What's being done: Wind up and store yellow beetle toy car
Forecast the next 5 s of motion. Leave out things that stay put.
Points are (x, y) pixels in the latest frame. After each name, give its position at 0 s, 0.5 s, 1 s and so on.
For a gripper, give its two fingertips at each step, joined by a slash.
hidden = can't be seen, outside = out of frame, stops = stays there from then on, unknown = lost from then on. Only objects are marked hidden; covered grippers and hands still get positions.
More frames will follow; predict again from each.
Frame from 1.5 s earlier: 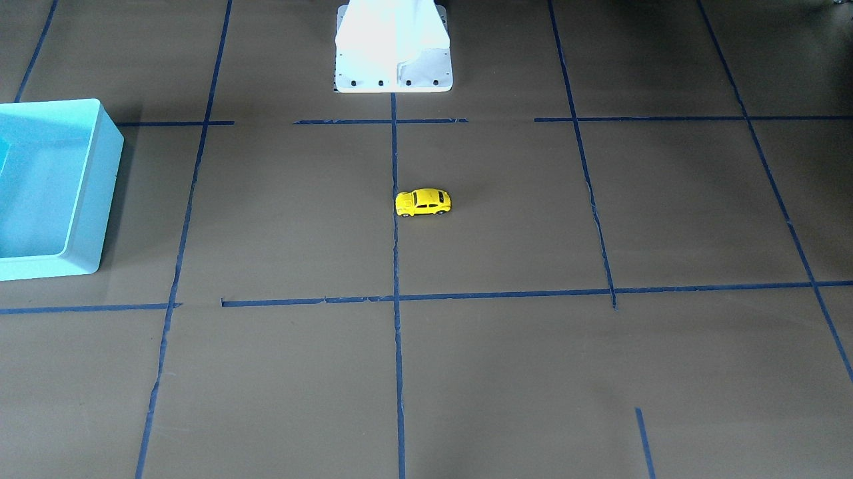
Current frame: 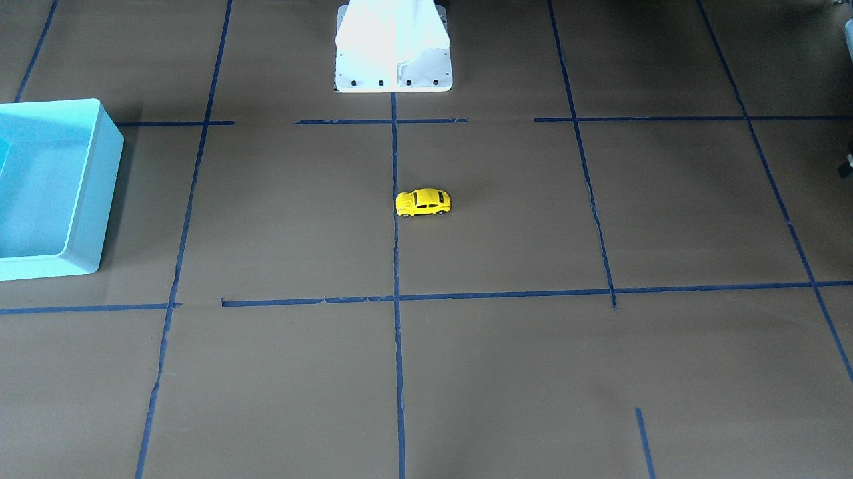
robot's left gripper: outside/(845, 176) (784, 213)/(732, 188) (621, 220)/(583, 181) (494, 199)/(469, 155) (437, 181)/(415, 135) (431, 197)/(423, 152) (433, 211)/(431, 170) (415, 224)/(414, 184) (404, 216)/(403, 177) (408, 218)/(408, 181) (414, 221)/(414, 184)

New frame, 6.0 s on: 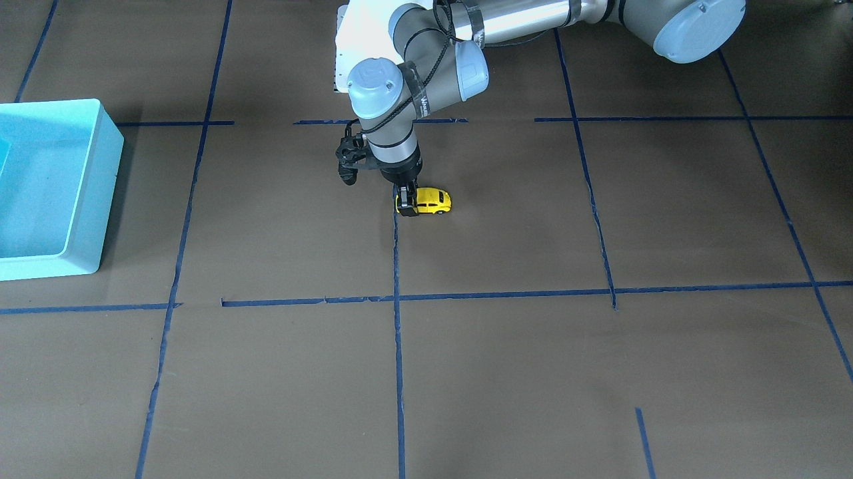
yellow beetle toy car: (424, 201) (409, 202) (395, 203) (385, 204) (387, 207) (389, 209) (390, 211) (391, 212) (394, 212) (399, 213) (405, 212)
robot's left gripper: (414, 216)/(414, 193) (407, 212)/(407, 192) (389, 216)/(388, 195) (374, 220)/(373, 198) (377, 221)/(375, 199) (381, 223)/(380, 201) (383, 225)/(381, 203) (382, 225)/(381, 204) (385, 226)/(384, 205) (389, 227)/(388, 206) (396, 225)/(396, 204)

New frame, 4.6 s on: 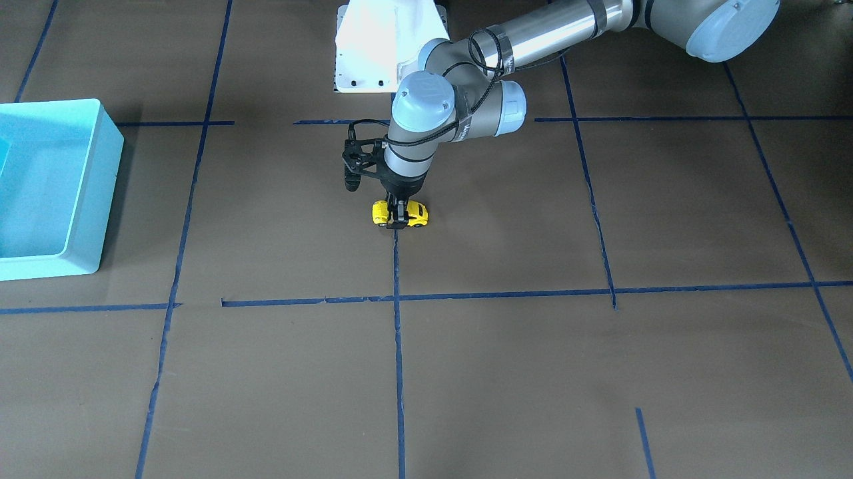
yellow beetle toy car: (400, 213) (407, 211) (413, 210) (420, 208) (426, 208) (434, 207) (442, 206) (450, 205) (453, 205) stops
robot's left gripper: (391, 227)/(390, 206) (398, 224)/(397, 203) (405, 223)/(404, 202) (410, 221)/(409, 201) (416, 220)/(415, 200) (424, 218)/(424, 198) (431, 218)/(430, 198) (441, 219)/(439, 199) (445, 218)/(444, 198) stops

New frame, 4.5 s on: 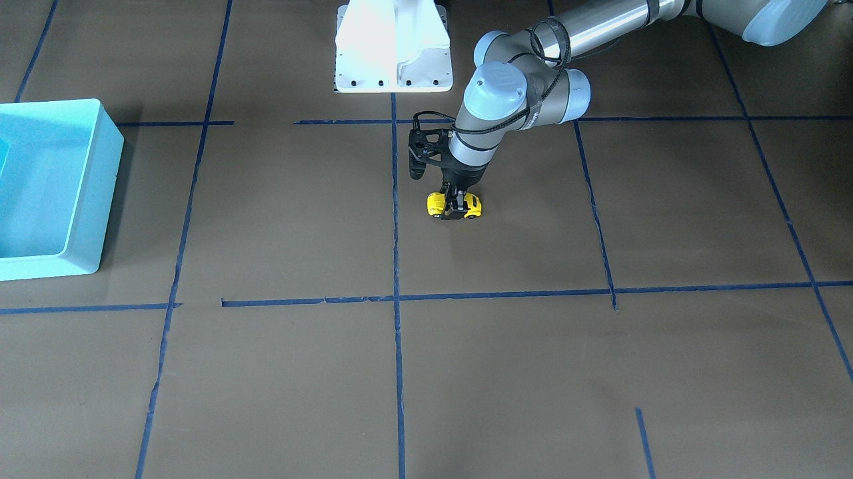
yellow beetle toy car: (454, 205) (459, 204) (462, 204) (434, 205) (319, 208) (205, 212) (149, 214) stops
robot's left gripper: (445, 218)/(444, 198) (448, 218)/(446, 198) (454, 217)/(453, 197) (454, 219)/(453, 194) (456, 223)/(453, 186) (457, 224)/(454, 187) (463, 228)/(459, 191) (491, 226)/(483, 188) (547, 239)/(530, 199) (627, 248)/(598, 205) (714, 247)/(673, 209)

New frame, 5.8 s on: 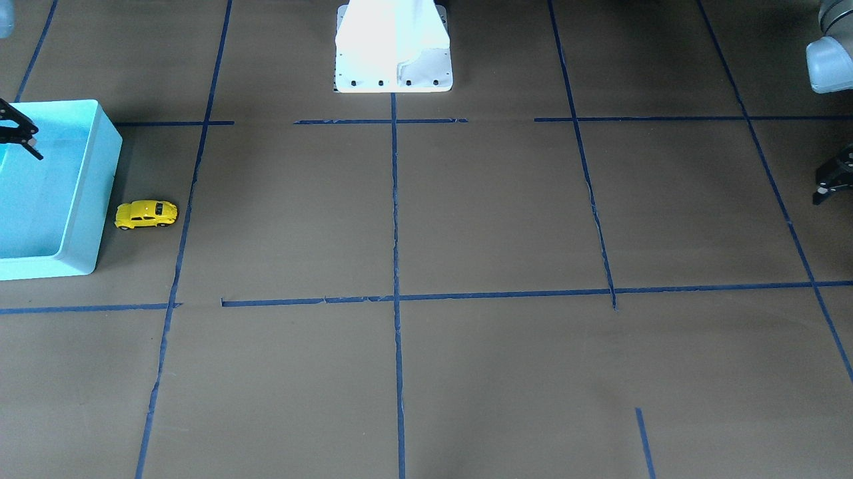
yellow beetle toy car: (147, 214) (147, 214) (147, 214) (147, 214) (147, 214) (147, 214) (147, 214) (146, 215) (145, 217) (144, 218) (133, 203)
robot's left gripper: outside/(814, 202) outside outside stops
robot's right gripper: (39, 159)/outside (123, 157)/(90, 196) (152, 165)/(136, 203) (170, 172)/(165, 208) (162, 177)/(160, 213) (150, 183)/(148, 220) (146, 187)/(145, 224) (145, 190)/(144, 227) (150, 199)/(149, 229) (151, 207)/(150, 226) (144, 197)/(142, 216)

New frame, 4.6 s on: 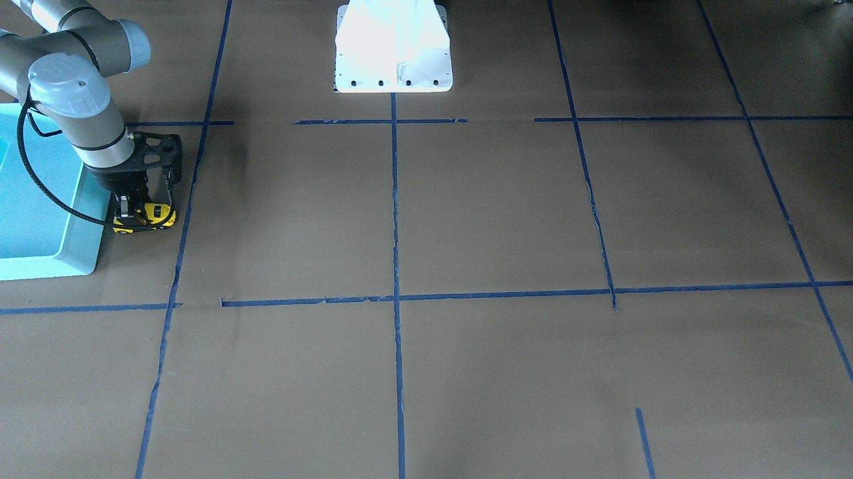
yellow beetle toy car: (144, 218) (128, 197) (82, 175) (52, 171) (46, 180) (40, 189) (40, 195) (46, 199) stops
robot's right gripper: (150, 208)/(149, 226) (141, 189)/(139, 207) (89, 163)/(83, 183) (30, 151)/(23, 171) (16, 163)/(10, 183) (30, 183)/(24, 202) (48, 186)/(43, 205) (48, 182)/(42, 208) (36, 164)/(22, 205) outside outside

